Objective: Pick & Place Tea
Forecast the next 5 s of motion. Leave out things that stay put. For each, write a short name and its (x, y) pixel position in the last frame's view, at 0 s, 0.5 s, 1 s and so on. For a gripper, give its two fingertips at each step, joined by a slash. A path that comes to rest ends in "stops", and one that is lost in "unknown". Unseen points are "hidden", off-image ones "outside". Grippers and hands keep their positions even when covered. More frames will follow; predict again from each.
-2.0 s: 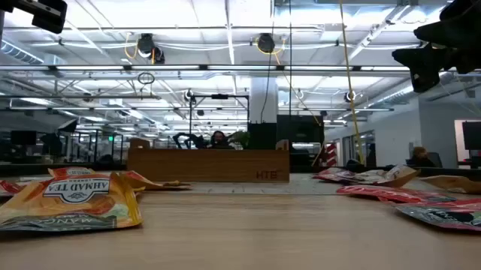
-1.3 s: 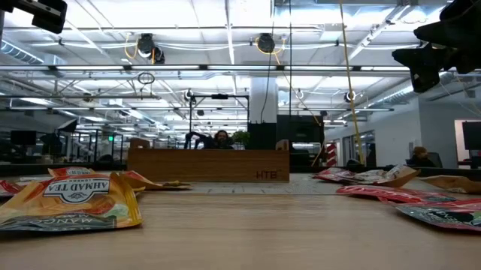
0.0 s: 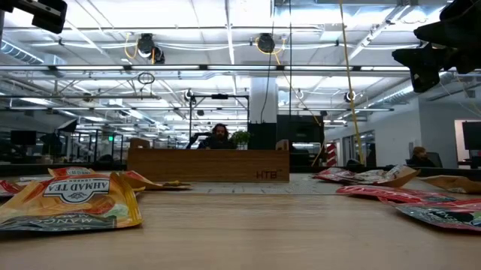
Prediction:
robot's left gripper: outside outside outside outside outside outside outside (64, 6)/(57, 2) (68, 8)/(62, 5) stops
robot's right gripper: (409, 58)/(391, 73) (409, 58)/(390, 73) (409, 58)/(390, 73) (408, 51)/(390, 69) (408, 45)/(390, 66) (409, 47)/(390, 64) (408, 46)/(391, 68) (408, 47)/(390, 69) (375, 45)/(374, 58) (343, 112)/(350, 109) (322, 150)/(332, 152)

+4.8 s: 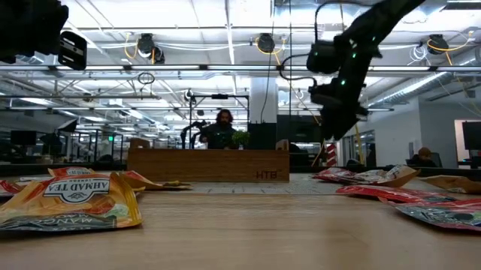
red tea packet 1: (335, 174) (335, 174) (335, 174) (335, 174) (335, 174) (335, 174) (335, 174) (337, 174) (346, 173) stops
robot's right gripper: (326, 143)/(335, 143) (330, 165)/(340, 166) (332, 171)/(342, 171) (332, 170)/(342, 172) (322, 148)/(324, 147) (352, 177)/(340, 170) (337, 167)/(326, 159) (334, 180)/(326, 174) (346, 181)/(343, 180) (337, 171)/(337, 171) (347, 163)/(340, 161)

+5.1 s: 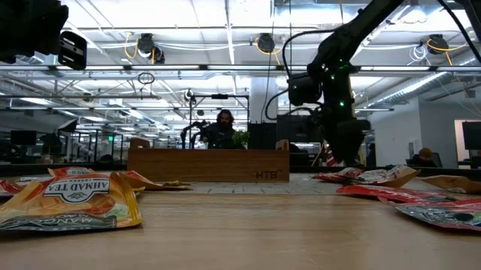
red tea packet 1: (348, 173) (347, 173) (346, 172) (313, 152) (280, 133) (247, 113) (245, 126) (244, 139) (243, 149) (244, 155) (244, 155)
robot's right gripper: (355, 168)/(344, 164) (359, 184)/(350, 181) (362, 190)/(361, 189) (331, 146)/(331, 146) (271, 84)/(271, 85) (245, 119)/(246, 119) (245, 134)/(247, 135) (241, 137)/(250, 139) (237, 102)/(242, 100) (253, 121)/(241, 115) (247, 147)/(236, 139)

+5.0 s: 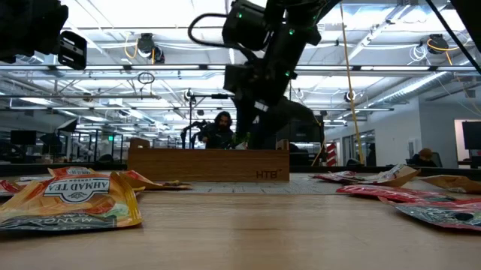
red tea packet 1: (244, 155) (245, 155) (246, 154) (247, 151) (249, 147) (252, 145) (258, 148) (256, 150) stops
robot's right gripper: (247, 147)/(236, 139) (246, 154)/(234, 146) (247, 155)/(242, 151) (244, 147)/(244, 147) (249, 134)/(249, 134) (262, 137)/(262, 137) (270, 138)/(270, 138) (265, 140)/(265, 140) (258, 139)/(261, 133) (306, 113)/(312, 112) (336, 169)/(341, 167)

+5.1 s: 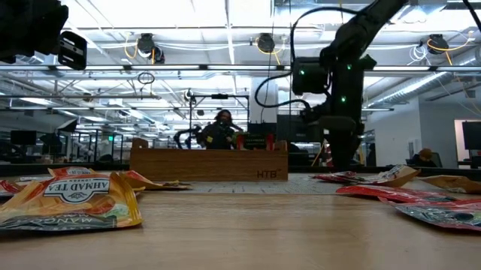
red tea packet 2: (338, 175) (329, 170) (323, 165) (334, 129) (268, 111) (258, 135) (266, 147) (268, 148) (268, 149) (268, 149) (265, 150)
red tea packet 3: (374, 177) (374, 177) (372, 178) (385, 177) stops
wooden tea box: (209, 164) (209, 164) (205, 164) (219, 164) stops
robot's right gripper: (337, 173)/(343, 171) (338, 196)/(341, 192) (359, 198)/(359, 196) (325, 138)/(325, 138) (250, 125)/(250, 125) (245, 144)/(246, 144) (242, 133)/(247, 133) (256, 96)/(261, 96) (271, 114)/(275, 117) (269, 132)/(273, 135) (263, 128)/(263, 128)

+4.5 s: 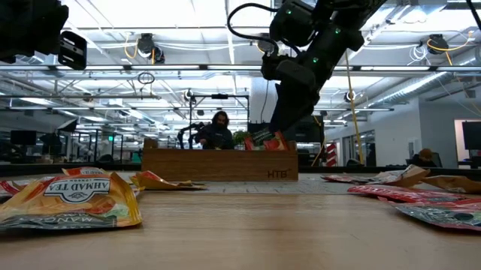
red tea packet 3: (385, 177) (385, 177) (385, 177) (385, 177) (385, 177) (385, 177) (385, 178) (383, 178) (379, 178) (364, 171) (306, 147)
robot's right gripper: (269, 132)/(273, 135) (263, 128)/(263, 128) (262, 135)/(262, 135) (264, 130)/(265, 130) (268, 118)/(271, 119) (352, 145)/(352, 145) (397, 186)/(382, 181) (382, 188)/(368, 182) (385, 197)/(377, 193) (373, 181)/(373, 181) (279, 109)/(279, 109)

